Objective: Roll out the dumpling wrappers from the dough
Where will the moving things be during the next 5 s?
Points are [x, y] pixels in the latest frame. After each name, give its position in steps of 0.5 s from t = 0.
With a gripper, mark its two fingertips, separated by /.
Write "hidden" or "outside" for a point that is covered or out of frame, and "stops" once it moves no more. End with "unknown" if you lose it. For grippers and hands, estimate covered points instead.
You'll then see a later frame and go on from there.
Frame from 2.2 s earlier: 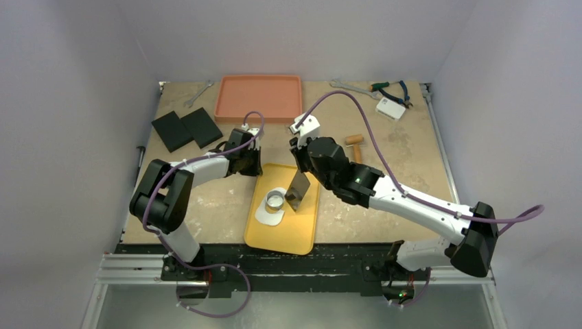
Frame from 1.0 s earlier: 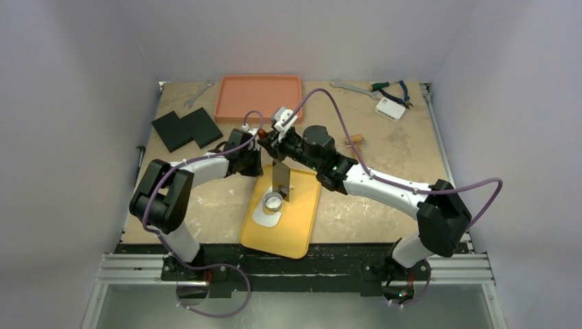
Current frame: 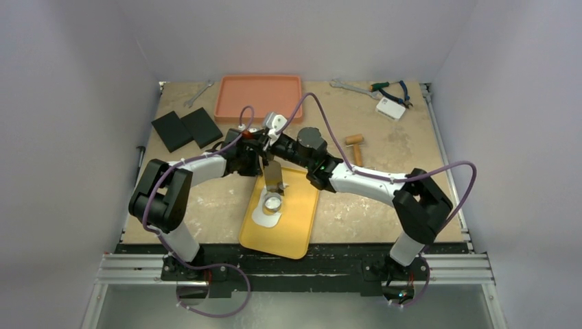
metal spatula with wooden handle: [268, 163] [267, 158] [288, 155] [303, 157] [313, 167] [320, 175] [320, 178] stops
robot's left gripper: [262, 174]/[262, 174] [262, 174]/[262, 174] [261, 174]/[261, 174] [258, 171]/[262, 172] [256, 153]/[264, 154] [256, 152]/[264, 153] [255, 152]/[263, 153] [254, 152]/[262, 153] [254, 152]/[263, 153] [257, 144]/[267, 148] [251, 151]/[260, 159]
robot's right gripper: [244, 140]/[246, 137] [243, 136]/[245, 132] [265, 124]/[267, 120] [286, 126]/[289, 124] [317, 129]/[321, 129] [340, 142]/[343, 143] [337, 145]/[339, 146] [338, 154]/[345, 157] [344, 147]/[362, 154] [324, 117]/[346, 92] [333, 186]/[326, 160]

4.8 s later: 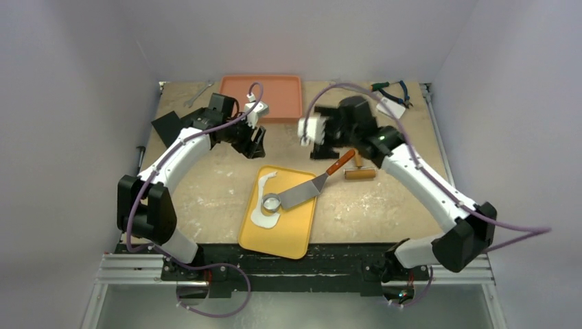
metal ring cutter: [271, 204] [271, 204] [271, 204] [271, 204] [272, 202] [274, 199] [274, 198] [274, 198] [275, 197] [280, 183] [285, 170]
metal spatula with wooden handle: [318, 182] [318, 182] [318, 182] [316, 184] [314, 182] [314, 179] [318, 180] [322, 182] [326, 183] [331, 183] [337, 184]
robot's left gripper: [255, 146]/[264, 154] [253, 152]/[261, 160] [254, 153]/[262, 162] [255, 154]/[262, 162] [256, 153]/[263, 162] [270, 165]/[275, 176] [277, 177]/[280, 189] [277, 183]/[279, 192] [277, 190]/[277, 190] [275, 164]/[275, 164] [285, 168]/[285, 168]
robot's right gripper: [318, 148]/[321, 118] [337, 181]/[329, 155] [339, 175]/[333, 151] [341, 174]/[338, 161] [347, 173]/[345, 165] [345, 172]/[344, 164] [357, 185]/[357, 177] [359, 188]/[359, 180] [358, 187]/[358, 179] [355, 188]/[358, 180] [364, 196]/[367, 189]

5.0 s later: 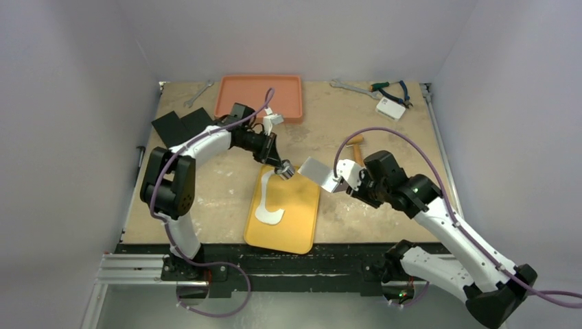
metal ring cutter: [285, 170] [294, 173] [294, 171] [293, 164] [293, 149] [294, 143] stops
metal spatula with wooden handle: [336, 184] [342, 187] [344, 193] [346, 194] [348, 185] [348, 180] [348, 176] [347, 177] [346, 179] [348, 178] [351, 176]
robot's left gripper: [284, 167]/[284, 167] [292, 172]/[292, 172] [291, 171]/[291, 171] [291, 166]/[291, 166] [290, 143]/[290, 143] [292, 136]/[292, 136] [296, 137]/[296, 137] stops
robot's right gripper: [363, 196]/[367, 188] [368, 203]/[372, 196] [370, 207]/[374, 200] [368, 213]/[372, 206] [370, 202]/[375, 195] [373, 207]/[378, 199] [371, 201]/[377, 194] stops

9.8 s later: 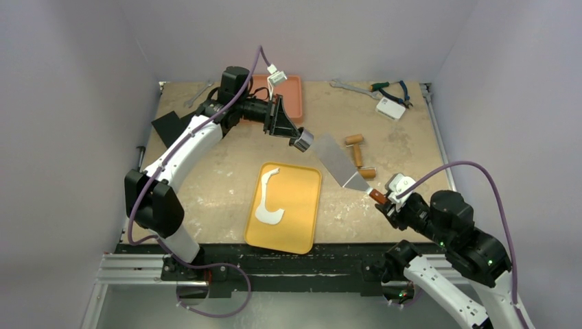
metal ring cutter: [304, 139] [305, 137] [306, 135] [310, 135] [307, 138] [302, 141] [289, 149] [284, 160] [284, 170] [285, 175] [285, 179]
metal spatula with wooden handle: [355, 175] [352, 172] [350, 168] [350, 169] [354, 168] [358, 167] [355, 168] [348, 170] [336, 163] [331, 163] [328, 164]
robot's left gripper: [301, 136]/[301, 136] [304, 139]/[304, 139] [306, 130]/[306, 130] [310, 132]/[310, 132] [308, 127]/[308, 127] [302, 132]/[302, 132] [283, 146]/[283, 146] [282, 154]/[282, 154] [286, 164]/[286, 164] [286, 169]/[286, 169] [287, 172]/[287, 172]
robot's right gripper: [375, 203]/[381, 195] [375, 201]/[381, 194] [372, 198]/[378, 191] [371, 196]/[377, 190] [373, 198]/[379, 191] [379, 194]/[386, 187] [394, 181]/[398, 172] [380, 176]/[379, 168] [360, 159]/[357, 153] [356, 159]/[352, 154] [355, 159]/[352, 155]

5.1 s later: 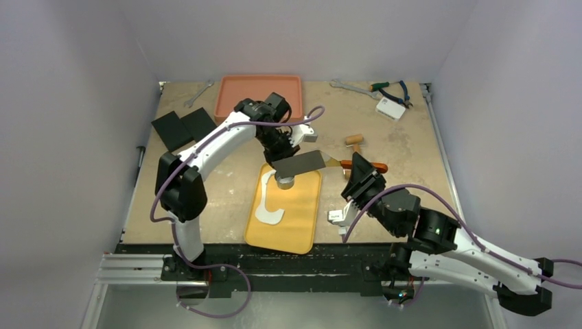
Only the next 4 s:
metal ring cutter: [286, 180] [284, 188] [285, 185] [289, 189] [293, 201] stops
metal spatula with wooden handle: [327, 164] [325, 169] [324, 170] [323, 175] [327, 183] [334, 183] [351, 172] [353, 170] [356, 168]
robot's left gripper: [286, 174]/[286, 174] [286, 185]/[286, 185] [290, 179]/[290, 179] [292, 173]/[292, 173] [289, 180]/[289, 180] [280, 174]/[282, 179] [286, 186]/[287, 192] [290, 200]/[287, 210] [290, 204]/[287, 209]
robot's right gripper: [355, 159]/[352, 155] [352, 163]/[348, 160] [347, 166]/[342, 163] [348, 170]/[343, 166] [351, 175]/[347, 171] [357, 184]/[355, 177] [377, 178]/[377, 170] [381, 177]/[382, 169] [380, 178]/[382, 170]

